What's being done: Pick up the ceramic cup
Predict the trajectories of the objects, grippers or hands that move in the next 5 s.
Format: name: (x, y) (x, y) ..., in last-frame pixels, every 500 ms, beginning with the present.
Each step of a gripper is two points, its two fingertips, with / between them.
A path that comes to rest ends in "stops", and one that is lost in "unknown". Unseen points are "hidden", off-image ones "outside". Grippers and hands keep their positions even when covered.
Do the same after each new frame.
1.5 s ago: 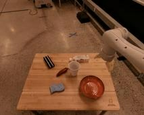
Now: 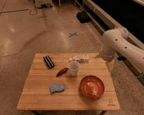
robot's right gripper: (107, 71)/(94, 59) (100, 71)/(86, 61) (92, 72)/(78, 64) (89, 72)/(74, 65) (86, 73)/(72, 66) (84, 74)/(70, 68) (83, 74)/(70, 68) (83, 74)/(70, 68) (81, 73)/(72, 69) (79, 71)/(73, 68) (76, 66)/(75, 66)

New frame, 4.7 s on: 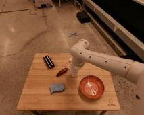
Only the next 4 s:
robot's right gripper: (77, 69)/(74, 67) (75, 67)/(74, 66) (78, 69)/(69, 65) (81, 68)/(67, 62) (84, 70)/(69, 65) (86, 73)/(73, 67) (86, 75)/(73, 69) (81, 74)/(76, 72) (78, 70)/(77, 70)

